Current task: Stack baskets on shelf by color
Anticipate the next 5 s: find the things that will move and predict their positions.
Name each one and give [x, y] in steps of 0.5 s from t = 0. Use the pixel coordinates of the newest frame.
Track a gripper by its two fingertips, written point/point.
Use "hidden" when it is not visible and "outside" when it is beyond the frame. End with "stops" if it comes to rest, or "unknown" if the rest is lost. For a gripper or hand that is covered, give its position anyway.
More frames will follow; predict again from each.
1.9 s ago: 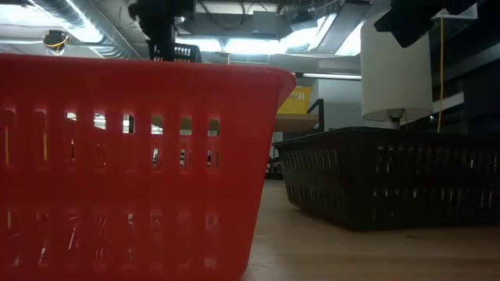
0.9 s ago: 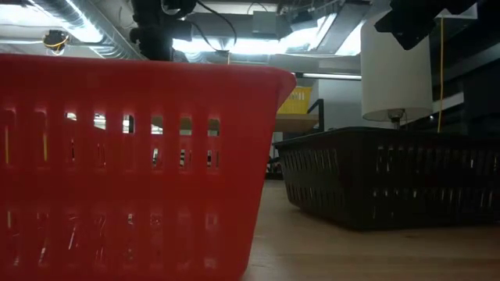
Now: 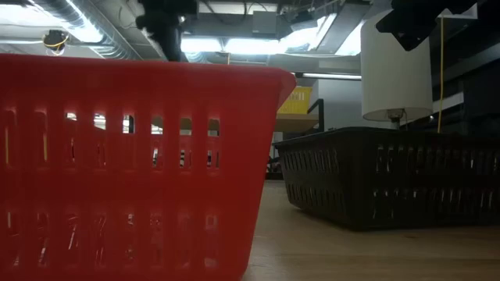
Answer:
red plastic basket: [134, 169] [134, 169] [134, 169] [134, 169] [138, 167] [143, 165] [143, 165] [148, 165] stops
yellow plastic basket: [27, 160] [27, 160] [27, 160] [27, 160] [102, 160] [215, 160] hidden [148, 168] [154, 168] [164, 168] [174, 169]
robot's left gripper: [180, 63]/[178, 63] [168, 81]/[166, 83] [188, 54]/[188, 53] [98, 45]/[93, 35] outside [177, 58]/[174, 50] outside [89, 173]/[89, 174] [147, 129]/[146, 129] [60, 28]/[48, 23] [119, 43]/[116, 42]
robot's right gripper: [393, 6]/[379, 27] [397, 4]/[382, 26] [397, 4]/[381, 25] [401, 14]/[385, 34] [400, 13]/[386, 35] [398, 1]/[384, 26] [400, 6]/[386, 29] [403, 13]/[388, 34] [410, 8]/[394, 33] [374, 25]/[364, 44] [381, 63]/[366, 76]

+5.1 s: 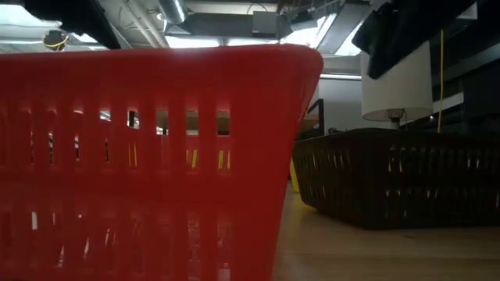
red plastic basket: [151, 164] [151, 164] [151, 164] [151, 165] [150, 169] [134, 152] [127, 145] stops
black plastic basket: [404, 179] [404, 179] [404, 179] [399, 178] [387, 176] [292, 59] hidden hidden hidden hidden hidden
yellow plastic basket: [176, 169] [176, 169] [176, 169] [178, 169] [184, 169] [184, 169] [184, 169] [184, 169] [184, 169] [190, 169] [223, 170]
robot's left gripper: [123, 44]/[120, 43] [127, 41]/[123, 39] [131, 31]/[128, 28] [132, 30]/[129, 27] [132, 30]/[129, 28] [132, 31]/[128, 28] outside outside outside outside outside
robot's right gripper: [392, 64]/[373, 80] [473, 136]/[434, 135] [469, 136]/[429, 131] [464, 180]/[424, 172] [460, 183]/[456, 182] [377, 65]/[376, 65] outside outside [182, 38]/[182, 38] [170, 37]/[170, 37] [81, 103]/[81, 103]

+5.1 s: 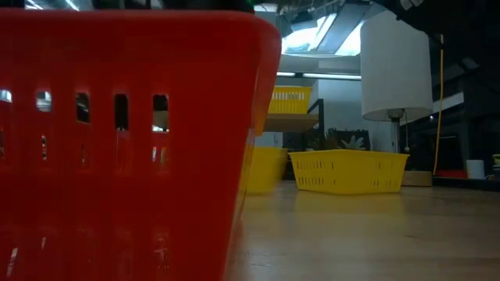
yellow plastic basket: [348, 172] [353, 172] [357, 172] stops
yellow plastic basket: [230, 170] [243, 170] [256, 170] [263, 170] stops
robot's left gripper: outside outside outside [114, 68]/[111, 63] [123, 81]/[120, 71] [120, 132]/[120, 128] [93, 177]/[91, 178] [106, 77]/[106, 77] [157, 22]/[157, 22] [167, 48]/[167, 48] [160, 67]/[160, 67]
robot's right gripper: [106, 131]/[106, 131] [101, 126]/[107, 128] [210, 36]/[209, 52] outside outside/[418, 1] [392, 24]/[387, 35] [391, 22]/[387, 33] [391, 23]/[387, 33] stops

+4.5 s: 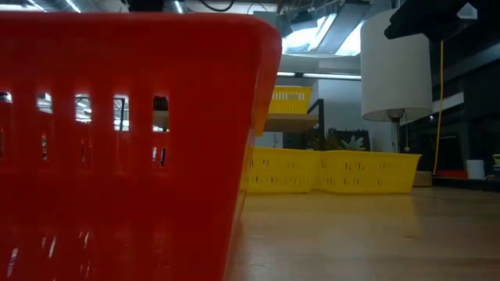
robot's left gripper: [167, 48]/[167, 48] [160, 67]/[160, 67] [161, 75]/[161, 75] [160, 83]/[160, 83] [165, 71]/[164, 71] [168, 62]/[167, 62] [171, 58]/[171, 58] [163, 71]/[162, 72] [165, 68]/[164, 68] [170, 51]/[169, 48] [140, 35]/[134, 30]
robot's right gripper: [391, 23]/[387, 34] [393, 26]/[388, 37] [393, 26]/[388, 37] [394, 27]/[389, 37] [394, 27]/[389, 37] [396, 26]/[391, 37] [397, 26]/[392, 37] [401, 26]/[394, 38] [401, 26]/[394, 37] [398, 30]/[393, 42] [370, 104]/[372, 110]

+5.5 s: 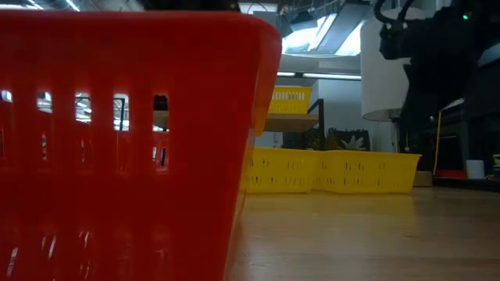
yellow plastic basket: [359, 172] [359, 172] [359, 172] [359, 172] [361, 172] [364, 172] [350, 164] [320, 165] [310, 171] [306, 171] [299, 170]
yellow plastic basket: [263, 170] [263, 170] [235, 171] [206, 171] [201, 171] [201, 171] [201, 171] [201, 171] [201, 171] [198, 171] [192, 171]
robot's left gripper: [260, 68]/[262, 65] [244, 130]/[247, 130] [190, 156]/[191, 158] [191, 96]/[192, 96] [186, 75]/[187, 74] stops
robot's right gripper: [401, 129]/[404, 131] [407, 131]/[411, 133] [407, 131]/[411, 133] [380, 118]/[386, 119] [363, 163]/[368, 162] [348, 114]/[352, 112] [408, 161]/[414, 157] [388, 149]/[392, 152] [373, 132]/[378, 129] [346, 157]/[351, 156] [330, 125]/[329, 129]

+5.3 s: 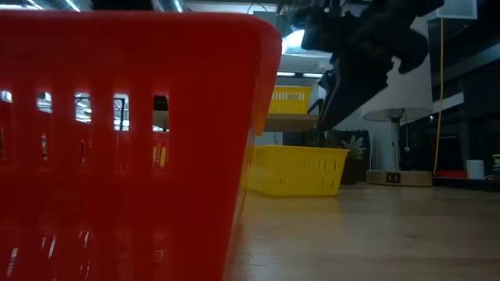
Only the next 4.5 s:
yellow plastic basket: [295, 170] [300, 160] [312, 135] [302, 107] [292, 79] [288, 71] [289, 75] [286, 96] stops
robot's left gripper: [171, 56]/[171, 56] [143, 23]/[142, 22] [118, 67]/[117, 67] [124, 72]/[121, 71] [124, 81]/[121, 79] [124, 76]/[121, 75] [123, 80]/[121, 78] stops
robot's right gripper: [323, 129]/[319, 131] [322, 173]/[318, 170] [323, 142]/[323, 142] [288, 43]/[288, 43] [294, 67]/[294, 67] [294, 73]/[294, 73] [296, 80]/[296, 81] [293, 78]/[292, 80] [285, 21]/[281, 37] [232, 41]/[225, 50]

